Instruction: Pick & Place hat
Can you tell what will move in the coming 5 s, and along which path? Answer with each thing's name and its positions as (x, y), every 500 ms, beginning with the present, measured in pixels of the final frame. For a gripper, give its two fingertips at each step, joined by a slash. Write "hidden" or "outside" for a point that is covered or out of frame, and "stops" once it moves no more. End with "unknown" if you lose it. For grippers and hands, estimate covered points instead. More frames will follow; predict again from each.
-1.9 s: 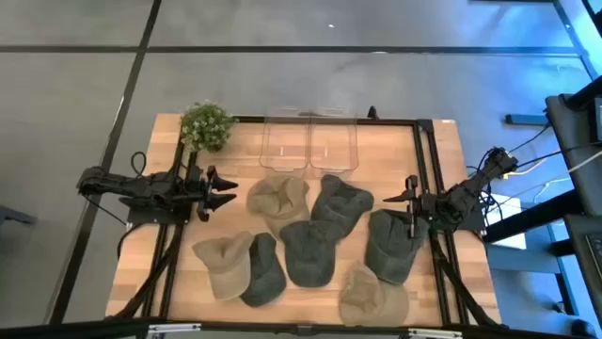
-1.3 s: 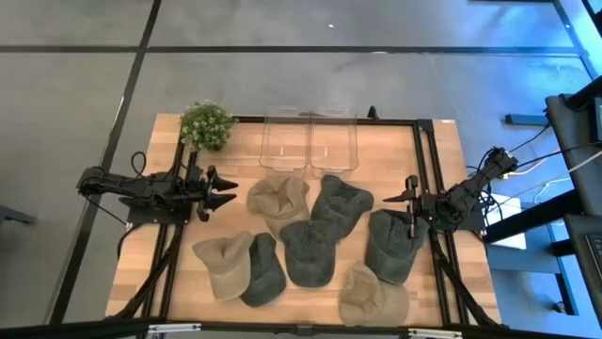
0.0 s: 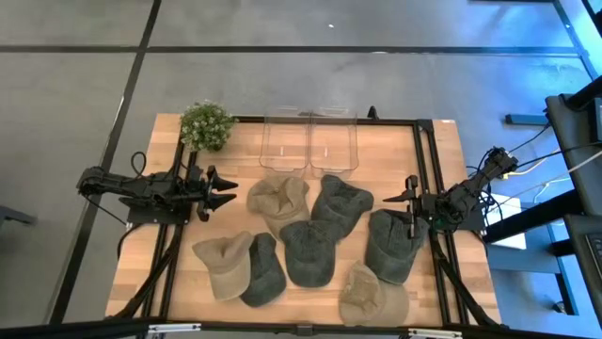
robot's right gripper: (383, 210)/(383, 201) (383, 210)/(383, 201) (389, 206)/(387, 198) (405, 175)/(404, 167) (396, 170)/(401, 159) (403, 157)/(407, 150) (383, 188)/(388, 184) (380, 220)/(386, 215) (397, 225)/(404, 214) (400, 232)/(406, 220) (401, 235)/(409, 230)

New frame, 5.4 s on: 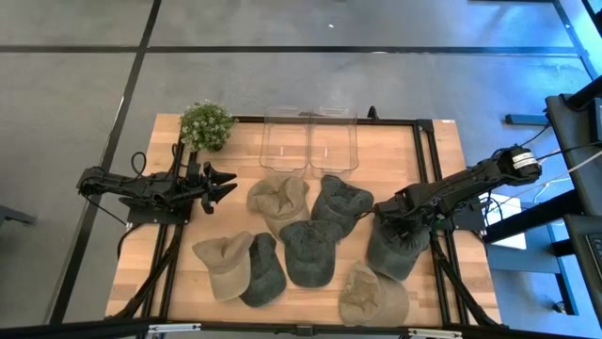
dark gray baseball cap: (397, 242) (392, 229) (393, 203) (380, 170) (360, 142) (341, 114) (336, 111) (337, 112) (342, 158) (347, 204) (349, 223)
robot's right gripper: (404, 233)/(406, 231) (401, 219)/(401, 218) (408, 194)/(408, 194) (399, 157)/(399, 157) (370, 114)/(370, 114) (348, 102)/(348, 101) (343, 103)/(343, 102) (350, 102)/(350, 101) (373, 152)/(373, 152) (361, 204)/(361, 203) (358, 215)/(359, 210)

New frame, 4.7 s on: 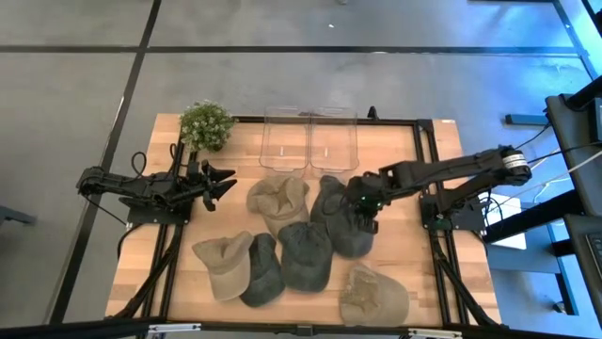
dark gray baseball cap: (349, 222) (349, 223) (350, 224) (350, 224) (351, 220) (351, 193) (349, 133) (345, 119) (340, 112) (334, 107) (325, 106)
robot's right gripper: (357, 212)/(357, 211) (358, 213)/(359, 205) (350, 210)/(351, 200) (349, 208)/(350, 204) (356, 203)/(356, 203) (360, 174)/(360, 174) (361, 117)/(361, 117) (348, 101)/(348, 101) (338, 103)/(338, 103) (334, 99)/(334, 99) (335, 91)/(335, 91)

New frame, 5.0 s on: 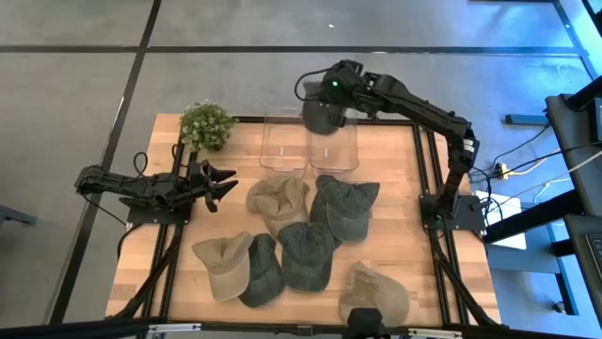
dark gray baseball cap: (325, 106) (331, 117) (332, 122) stops
dark gray-green baseball cap: (349, 209) (349, 209) (349, 209) (349, 209) (349, 209) (349, 209) (349, 209) (349, 209) (349, 209) (351, 200) (343, 164)
robot's right gripper: (335, 91)/(335, 91) (339, 102)/(339, 102) (338, 106)/(338, 105) (339, 106)/(342, 98) (333, 93)/(338, 82) (344, 152)/(344, 142) (361, 183)/(361, 173) (363, 206)/(363, 196) (358, 205)/(359, 200) (365, 199)/(365, 198) (358, 140)/(358, 139)

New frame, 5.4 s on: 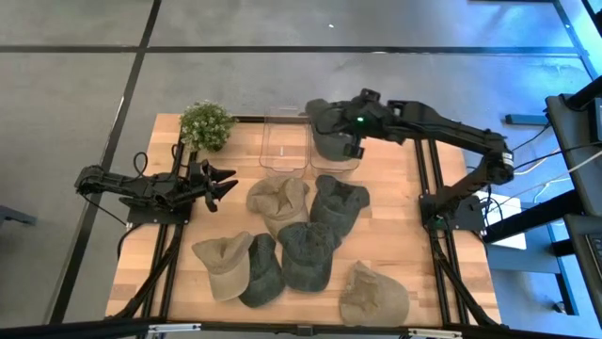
dark gray-green baseball cap: (335, 130) (334, 128) (334, 127) (333, 125) (335, 125) (336, 126) (336, 124) (338, 116) (338, 117) (336, 120) (335, 123)
clear plastic bin: (334, 142) (334, 142) (334, 142) (334, 142) (334, 142) (334, 142) (334, 139) (336, 129) (336, 130) (335, 136) (335, 141)
robot's left gripper: (236, 173)/(238, 181) (236, 173)/(238, 181) (236, 173)/(238, 181) (236, 173)/(238, 181) (236, 172)/(238, 180) (240, 171)/(243, 179) (247, 180)/(250, 189) stops
robot's right gripper: (345, 123)/(345, 123) (341, 121)/(341, 121) (339, 128)/(339, 127) (339, 132)/(341, 127) (338, 125)/(343, 114) (354, 106)/(363, 95) (339, 166)/(341, 156) (340, 145)/(343, 134) (337, 153)/(340, 142) (335, 162)/(337, 152) (338, 169)/(339, 159)

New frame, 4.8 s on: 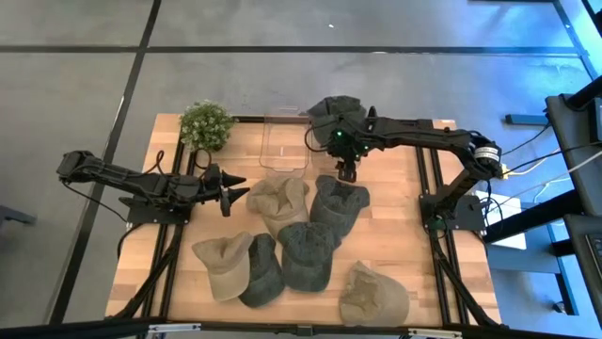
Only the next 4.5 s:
tan baseball cap: (280, 204) (280, 204) (280, 204) (280, 204) (282, 205) (286, 209) (287, 202) (288, 177) (297, 162) (294, 132)
robot's left gripper: (247, 180)/(250, 189) (248, 180)/(251, 189) (259, 194)/(262, 203) (262, 198)/(265, 207) (265, 203)/(266, 208) (270, 206)/(270, 206) (276, 191)/(277, 191) (281, 159)/(281, 159) (287, 151)/(287, 151) (283, 110)/(283, 110)
robot's right gripper: (336, 168)/(338, 158) (335, 154)/(337, 143) (346, 141)/(350, 130) (346, 142)/(350, 131) (346, 142)/(350, 131) (346, 142)/(350, 131) (347, 143)/(351, 131) stops

